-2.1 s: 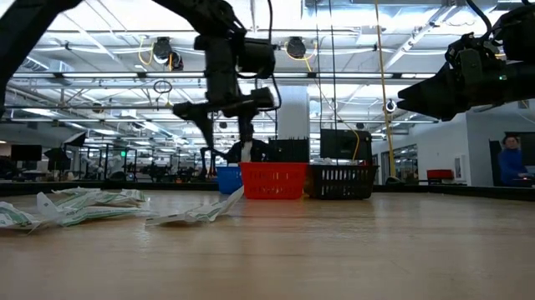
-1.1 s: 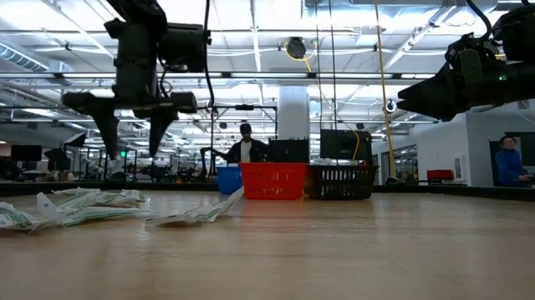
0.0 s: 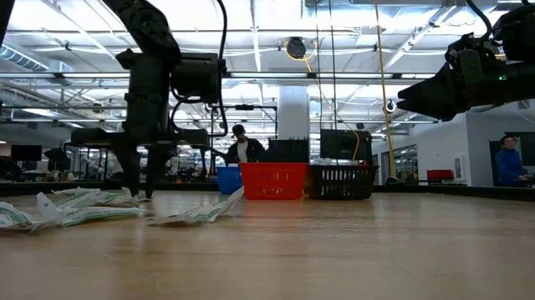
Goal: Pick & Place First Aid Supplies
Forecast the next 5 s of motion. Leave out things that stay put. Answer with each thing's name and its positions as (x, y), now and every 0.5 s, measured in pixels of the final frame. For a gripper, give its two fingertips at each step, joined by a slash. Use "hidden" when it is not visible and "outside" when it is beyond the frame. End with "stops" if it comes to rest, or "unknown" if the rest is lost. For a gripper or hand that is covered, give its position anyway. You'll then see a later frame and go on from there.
small white and green packet: (136, 197) (135, 172) (134, 147) (159, 133) (223, 135) (250, 141) (258, 159) (264, 172) hidden hidden hidden
robot's left gripper: (134, 198)/(145, 198) (147, 186)/(147, 186) (139, 148)/(139, 148) (157, 134)/(158, 134) (220, 134)/(220, 134) (252, 133)/(252, 133) (261, 169)/(261, 169) (261, 175)/(269, 174) (250, 168)/(281, 162) (248, 153)/(279, 146) (227, 154)/(260, 147)

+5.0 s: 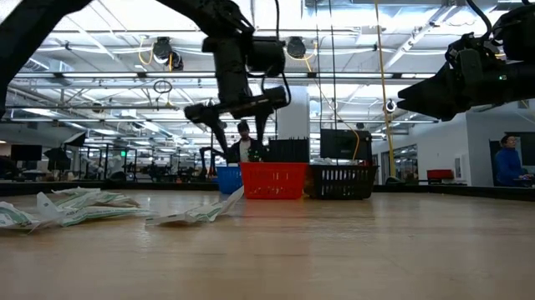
small white and green packet: (79, 193) (79, 193) (79, 193) (79, 193) (79, 193) (79, 193) (88, 178) (100, 145) (132, 126) (192, 129) (252, 133)
robot's left gripper: (227, 154)/(260, 147) (172, 145)/(207, 139) (103, 152)/(143, 147) (56, 170)/(101, 168) (56, 193)/(101, 193) (67, 198)/(99, 198) (77, 190)/(78, 190) (100, 144)/(100, 145) (135, 136)/(136, 136) (218, 135)/(218, 135) (251, 135)/(251, 135)

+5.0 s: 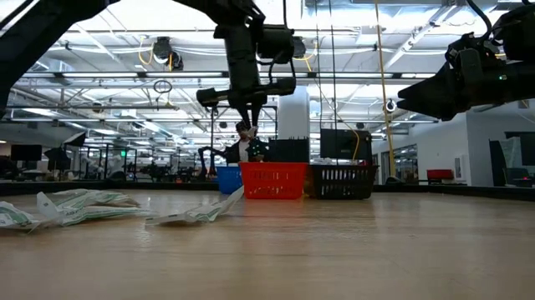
small white and green packet: (252, 133) (264, 158) hidden hidden hidden hidden hidden hidden hidden hidden hidden
white and green gauze packet: (199, 212) (199, 212) (199, 212) (199, 212) (199, 212) (199, 212) (199, 212) (199, 212) (199, 212) (205, 212) (214, 209)
robot's left gripper: (251, 135)/(251, 135) (264, 163)/(264, 163) (257, 166)/(272, 164) (252, 159)/(279, 155) (256, 132)/(283, 124) (263, 126)/(289, 114) (257, 117)/(290, 103) (225, 96)/(267, 78) (178, 124)/(222, 114) (186, 178)/(233, 168) (194, 212)/(237, 206)

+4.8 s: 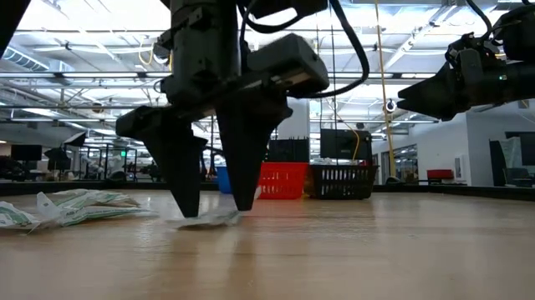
white and green gauze packet: (215, 213) (212, 203) (215, 145) (206, 88) (220, 95) (229, 118) (240, 131) (253, 142) (263, 167) hidden hidden
robot's left gripper: (191, 212)/(240, 205) (210, 212)/(220, 210) (222, 165)/(223, 165) (211, 92)/(211, 92) (225, 105)/(225, 105) (232, 126)/(232, 126) (244, 137)/(244, 137) (257, 146)/(257, 146) (268, 174)/(268, 174) (264, 173)/(281, 167) (261, 146)/(282, 135)

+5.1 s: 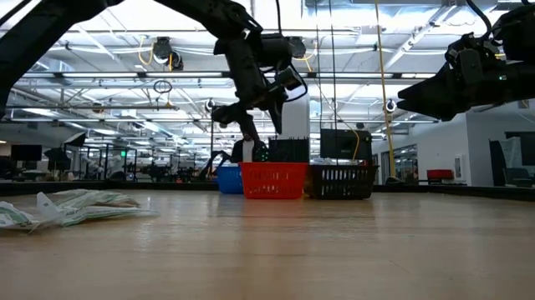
white and green gauze packet: (94, 212) (94, 212) (94, 212) (94, 212) (94, 212) (94, 212) (95, 209) (110, 184) (162, 111) (199, 108) (226, 120)
robot's left gripper: (261, 142)/(280, 132) (252, 143)/(272, 136) (192, 137)/(217, 129) (153, 127)/(175, 117) (112, 144)/(134, 136) (107, 199)/(127, 203) (112, 209)/(119, 211) (124, 184)/(124, 184) (174, 108)/(174, 108) (213, 106)/(213, 106) (224, 125)/(224, 125)

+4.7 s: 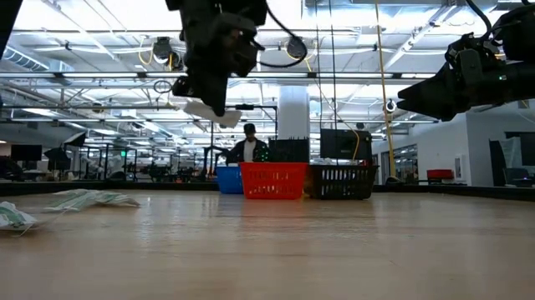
white and green gauze packet: (212, 114) (234, 124) (257, 137) (267, 163) hidden hidden hidden hidden hidden hidden hidden
robot's left gripper: (221, 115)/(222, 115) (225, 128)/(225, 128) (262, 138)/(262, 138) (268, 172)/(268, 172) (264, 174)/(276, 171) (250, 161)/(278, 154) (219, 133)/(247, 131) (218, 126)/(249, 123) (199, 104)/(238, 98) (125, 93)/(174, 87) (19, 97)/(83, 97)

